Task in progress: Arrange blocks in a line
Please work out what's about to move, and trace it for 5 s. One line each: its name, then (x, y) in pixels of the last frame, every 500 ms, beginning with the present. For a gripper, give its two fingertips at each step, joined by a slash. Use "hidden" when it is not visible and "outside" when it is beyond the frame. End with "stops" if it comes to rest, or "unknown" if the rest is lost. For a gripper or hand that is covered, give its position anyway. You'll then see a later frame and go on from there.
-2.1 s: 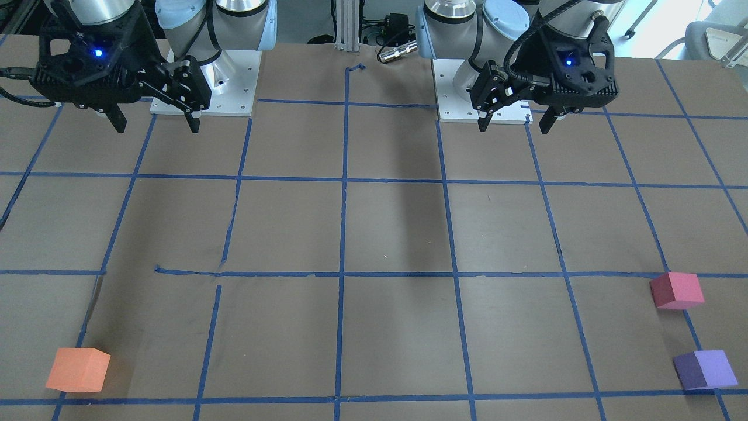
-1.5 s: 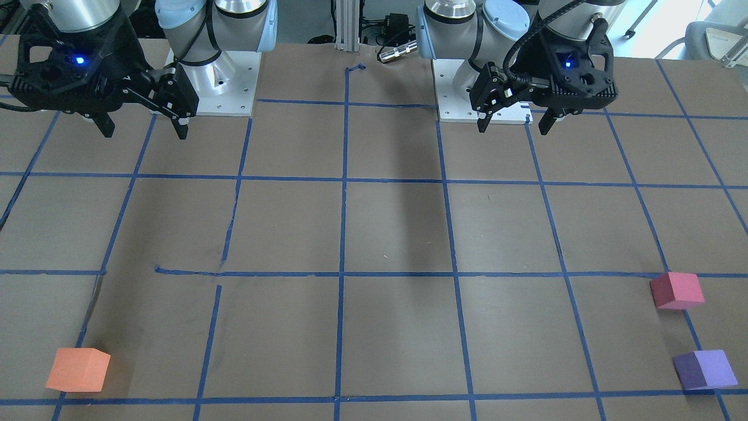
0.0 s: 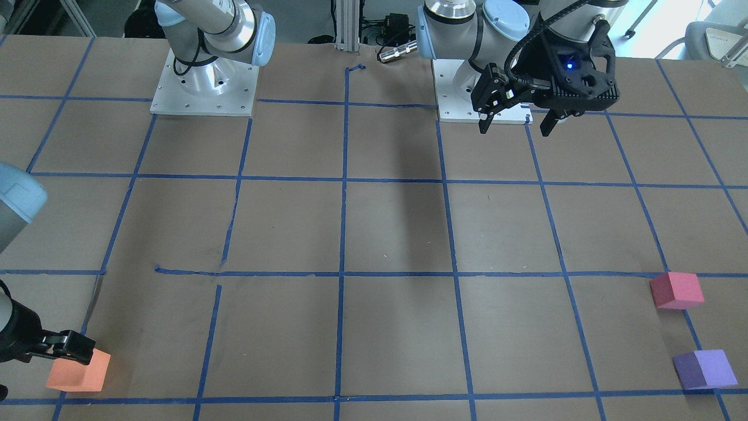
orange block: (78, 370) (79, 371) (80, 372) (98, 371) (176, 362) (289, 340) (329, 337) (344, 340) (354, 343) stops
robot's left gripper: (540, 132)/(484, 130) (542, 132)/(486, 130) (541, 133)/(485, 131) (541, 134)/(485, 132) (542, 135)/(486, 133) (541, 139)/(485, 137) (539, 140)/(484, 139) (538, 141)/(483, 140) (544, 157)/(489, 157) (553, 211)/(496, 212) (541, 274)/(486, 276)
robot's right gripper: (85, 359)/(31, 357) (97, 367)/(45, 365) (100, 367)/(58, 365) (103, 365)/(72, 363) (197, 351)/(164, 352) (306, 328)/(276, 326) (377, 319)/(349, 317) (371, 333)/(343, 334) (367, 337)/(340, 337) (373, 335)/(334, 336) (343, 327)/(292, 324)

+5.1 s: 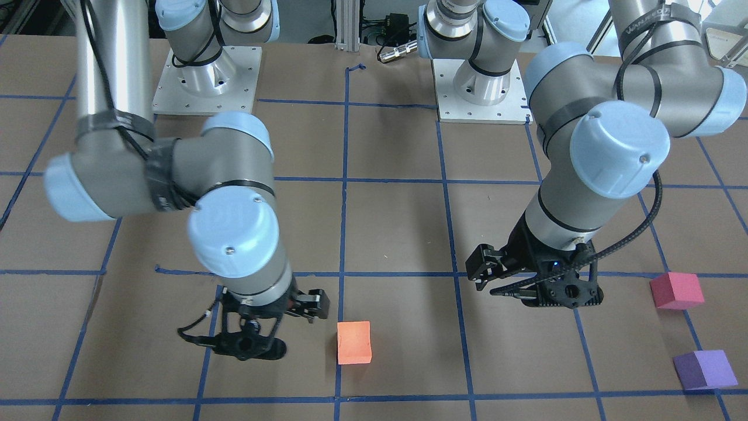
orange block: (354, 343) (354, 343) (354, 343) (354, 343) (354, 346) (375, 348) (442, 343) (559, 331) (634, 327) (700, 324) (724, 323)
robot's left gripper: (533, 282)/(479, 284) (449, 310)/(398, 315) (390, 340)/(341, 348) (375, 340)/(328, 347) (373, 344)/(329, 347) (372, 349)/(345, 349) (439, 349)/(410, 350) (567, 334)/(538, 341) (676, 316)/(648, 318) (736, 323)/(707, 321) (733, 323)/(706, 322)
robot's right gripper: (312, 316)/(259, 311) (224, 261)/(165, 258) (196, 205)/(130, 206) (188, 176)/(118, 180) (191, 177)/(123, 181) (193, 178)/(126, 182) stops

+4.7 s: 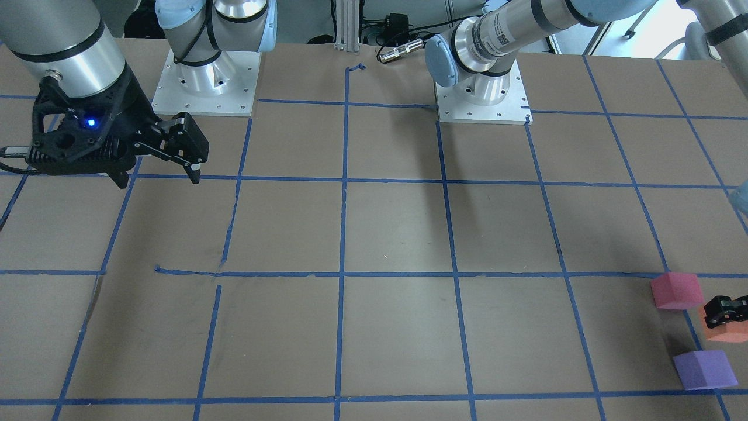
orange block: (727, 323) (722, 324) (711, 325) (701, 326) (697, 327) (692, 327) stops
robot's left gripper: (738, 324)/(710, 322) (731, 324)/(705, 323) (721, 326)/(696, 325) (707, 329)/(683, 328) (699, 331)/(676, 330) (696, 331)/(672, 330) (712, 329)/(671, 327) outside/(701, 291) (719, 195)/(668, 192) (589, 158)/(536, 165) (528, 150)/(473, 156)

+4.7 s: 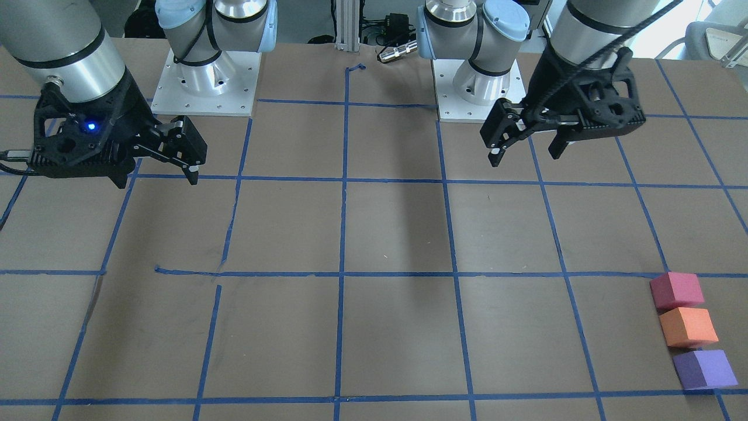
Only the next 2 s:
robot's left gripper: (553, 155)/(498, 163) (525, 147)/(470, 153) stops

